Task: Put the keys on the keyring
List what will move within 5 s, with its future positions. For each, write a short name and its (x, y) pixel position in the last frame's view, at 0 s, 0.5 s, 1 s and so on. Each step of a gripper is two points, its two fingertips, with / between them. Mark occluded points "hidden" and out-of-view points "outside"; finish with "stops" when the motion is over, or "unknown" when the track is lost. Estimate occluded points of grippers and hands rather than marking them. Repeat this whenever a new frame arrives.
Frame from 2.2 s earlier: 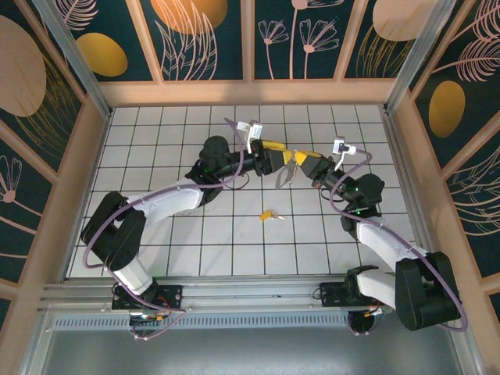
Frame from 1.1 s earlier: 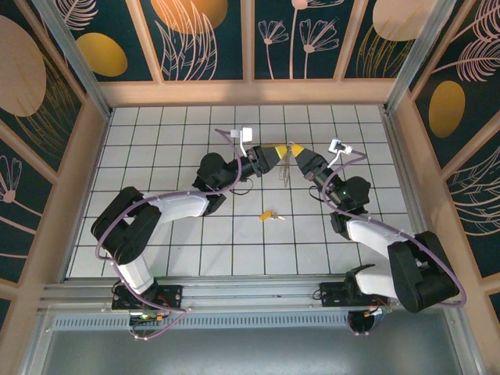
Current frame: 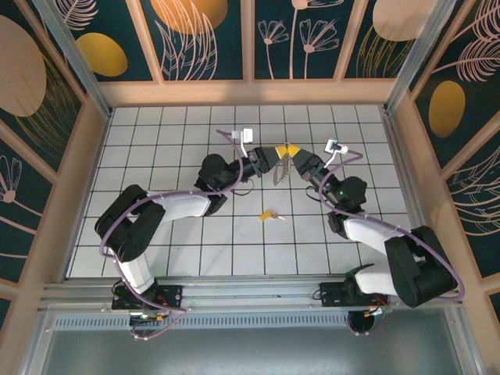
robot's right gripper: (291, 146)/(291, 146) (314, 139)/(315, 139) (308, 148)/(309, 148) (297, 151)/(298, 150) (297, 150)/(297, 150) (296, 149)/(296, 149) (293, 151)/(293, 151) (293, 147)/(293, 147) stops

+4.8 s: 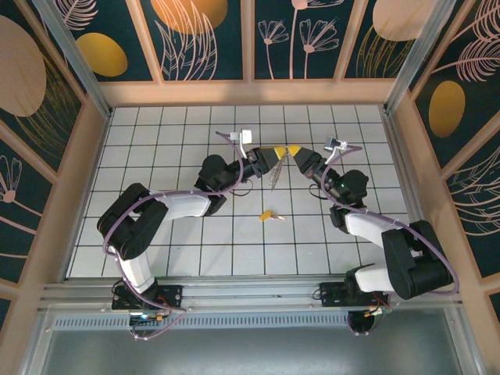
metal keyring holder with small rings: (277, 170) (280, 170) (287, 172) (295, 174) (291, 177) (290, 172) (290, 173) (288, 169) (284, 169) (283, 169) (291, 174)
robot's left gripper: (282, 149)/(284, 149) (284, 150)/(284, 151) (286, 154)/(286, 154) (294, 153)/(294, 153) (295, 156)/(295, 156) (287, 151)/(291, 153) (284, 148)/(286, 149) (286, 149)/(287, 150) (287, 151)/(288, 152) (288, 152)/(288, 152) (294, 153)/(294, 153)
robot's right gripper: (291, 146)/(291, 146) (290, 147)/(290, 147) (301, 146)/(302, 146) (300, 155)/(301, 155) (299, 157)/(299, 157) (300, 155)/(300, 155) (297, 155)/(297, 155) (296, 152)/(296, 152) (294, 152)/(294, 152) (293, 151)/(293, 151) (309, 147)/(309, 147)

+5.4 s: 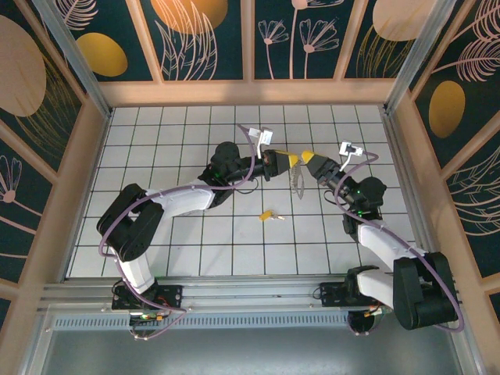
metal keyring holder with small rings: (297, 179) (295, 179) (292, 177) (288, 174) (287, 171) (287, 171) (287, 173) (288, 174) (284, 175) (256, 169) (256, 170)
robot's left gripper: (297, 158)/(297, 158) (296, 158)/(297, 158) (292, 151)/(295, 153) (286, 151)/(288, 151) (288, 153)/(289, 153) (289, 154)/(290, 154) (289, 154)/(290, 154) (289, 154)/(289, 154) (278, 154)/(278, 154) (253, 149)/(253, 149) (246, 152)/(246, 152)
robot's right gripper: (305, 152)/(305, 152) (302, 155)/(302, 155) (300, 156)/(300, 156) (301, 151)/(301, 151) (297, 152)/(297, 152) (296, 152)/(296, 152) (296, 151)/(296, 151) (296, 150)/(296, 150) (304, 154)/(307, 155) (285, 184)/(292, 187) (273, 201)/(278, 202)

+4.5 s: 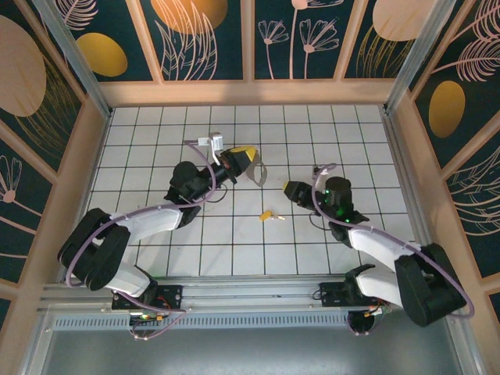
metal keyring holder with small rings: (256, 169) (256, 170) (254, 172) (247, 171) (247, 170) (250, 172) (256, 174) (256, 170) (258, 168) (264, 180) (270, 182)
key with yellow tag: (271, 216) (271, 216) (271, 216) (271, 216) (271, 216) (271, 215) (272, 211) (283, 190) (292, 177) (291, 167) (284, 169)
robot's left gripper: (253, 149)/(253, 149) (246, 152)/(246, 152) (245, 153)/(245, 153) (244, 154)/(244, 154) (244, 153)/(244, 153) (244, 154)/(244, 154) (245, 155)/(246, 155) (248, 153)/(249, 153) (253, 153)/(253, 153) (262, 164)/(262, 164) (269, 168)/(270, 169)
robot's right gripper: (285, 185)/(291, 187) (273, 201)/(278, 202) (271, 207)/(274, 207) (271, 208)/(273, 208) (272, 209)/(274, 209) (273, 211)/(275, 211) (273, 210)/(274, 210) (284, 188)/(284, 188) (296, 170)/(296, 170) (294, 159)/(294, 159) (285, 164)/(285, 164)

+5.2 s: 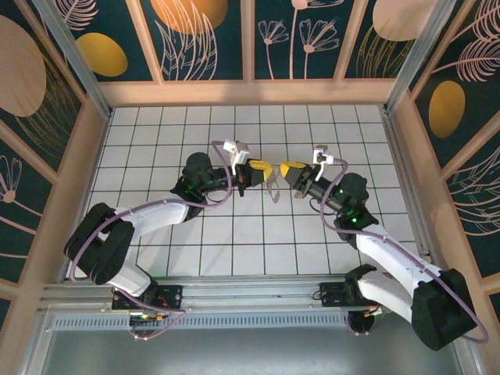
robot's right gripper: (283, 165)/(283, 165) (282, 165)/(282, 165) (288, 164)/(288, 164) (284, 167)/(284, 167) (282, 165)/(282, 165) (281, 163)/(281, 163) (286, 162)/(286, 162) (284, 167)/(284, 167) (293, 167)/(298, 165) (294, 165)/(299, 162) (293, 157)/(297, 154)

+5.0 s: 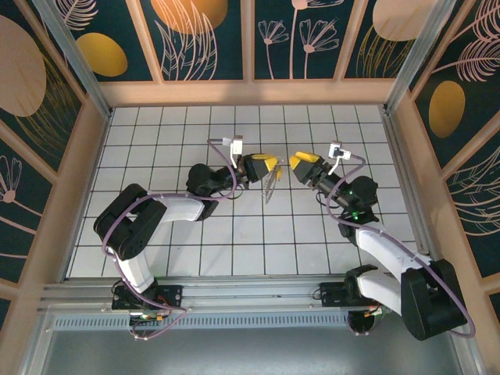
metal keyring holder with small rings: (271, 181) (277, 178) (279, 177) (278, 180) (275, 175) (272, 164) (267, 165) stops
key with yellow tag: (279, 172) (280, 172) (280, 171) (279, 171) (278, 164) (273, 156) stops
robot's left gripper: (276, 160)/(276, 160) (276, 160)/(276, 160) (276, 159)/(276, 159) (276, 159)/(276, 159) (271, 152)/(272, 155) (257, 138)/(261, 143) (260, 142)/(262, 147) (263, 144)/(264, 148) (268, 147)/(268, 148) stops
robot's right gripper: (293, 157)/(297, 154) (284, 158)/(287, 155) (282, 158)/(284, 156) (282, 158)/(282, 158) (282, 156)/(282, 156) (276, 143)/(276, 143) (270, 144)/(270, 144) (270, 144)/(270, 144) (270, 143)/(270, 143) (280, 144)/(281, 143) (275, 153)/(277, 150)

